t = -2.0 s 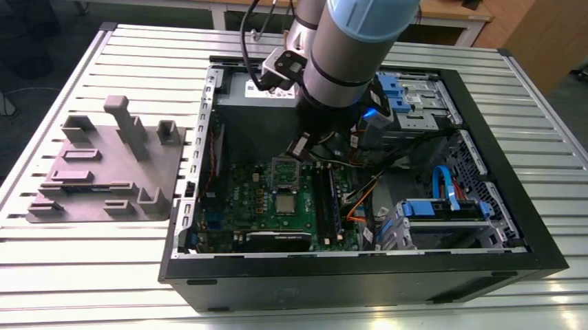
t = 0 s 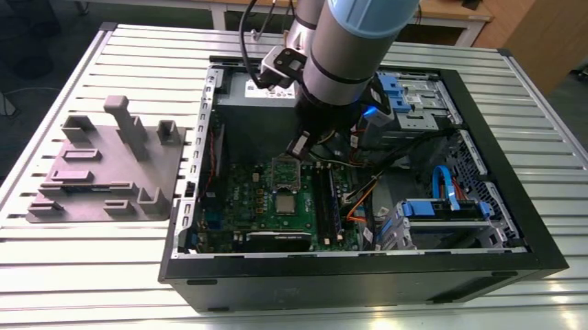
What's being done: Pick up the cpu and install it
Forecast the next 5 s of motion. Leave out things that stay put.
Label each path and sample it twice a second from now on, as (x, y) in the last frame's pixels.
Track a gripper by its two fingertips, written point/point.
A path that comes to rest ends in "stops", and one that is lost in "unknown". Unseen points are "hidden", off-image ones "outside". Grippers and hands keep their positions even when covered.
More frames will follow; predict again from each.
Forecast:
metal CPU socket load plate: (286, 172) (286, 173) (286, 174) (286, 175) (286, 175) (286, 175) (286, 177) (286, 179) (286, 181) (286, 199) (286, 205)
gripper: (304, 153)/(304, 153) (304, 156)/(304, 156) (303, 159)/(303, 159) (303, 162)/(303, 162) (303, 162)/(303, 162) (303, 163)/(303, 163) (303, 165)/(303, 166) (303, 168)/(303, 168) (303, 171)/(303, 171) stops

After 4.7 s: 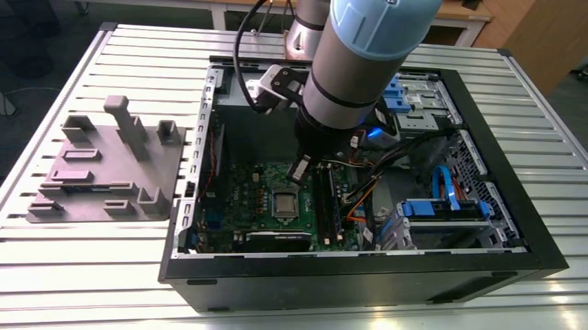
gripper: (303, 175)/(303, 175) (303, 178)/(303, 178) (300, 184)/(300, 184) (290, 187)/(290, 187) (290, 187)/(290, 187) (290, 187)/(290, 187) (290, 187)/(290, 187) (290, 184)/(290, 184) (293, 181)/(293, 181) (299, 181)/(299, 182) (309, 180)/(309, 180)

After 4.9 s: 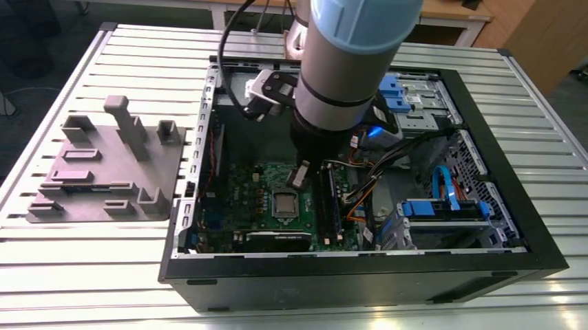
gripper: (307, 180)/(307, 181) (312, 174)/(312, 174) (314, 167)/(314, 167) (315, 162)/(315, 163) (314, 162)/(314, 162) (314, 161)/(314, 161) (314, 160)/(313, 160) (312, 159)/(312, 159) (310, 160)/(310, 160) stops

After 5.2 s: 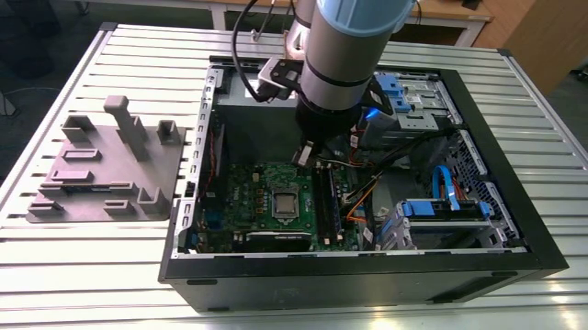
gripper: (309, 164)/(309, 165) (307, 165)/(307, 165) (307, 168)/(307, 168) (308, 172)/(308, 173) (308, 175)/(308, 175) (308, 175)/(308, 175) (308, 175)/(308, 175) (308, 176)/(308, 176) (308, 177)/(307, 177) (307, 179)/(307, 179) (307, 185)/(307, 185)

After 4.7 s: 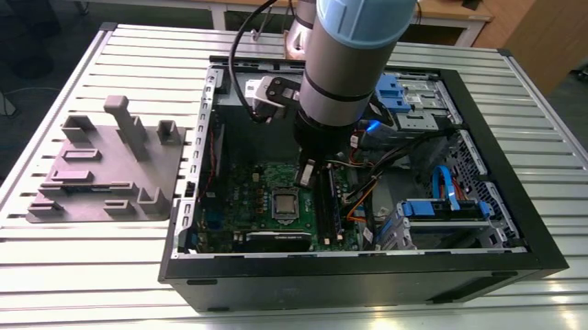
thin metal socket lever: (301, 183) (301, 185) (301, 186) (301, 188) (301, 190) (301, 192) (301, 194) (301, 196) (301, 198) stops
gripper: (307, 182)/(307, 182) (307, 186)/(307, 186) (306, 188)/(306, 188) (306, 192)/(306, 192) (306, 195)/(306, 195) (306, 198)/(306, 198) (306, 200)/(306, 200) (306, 203)/(306, 203) (306, 207)/(305, 207) (305, 211)/(305, 211) (305, 214)/(305, 214)

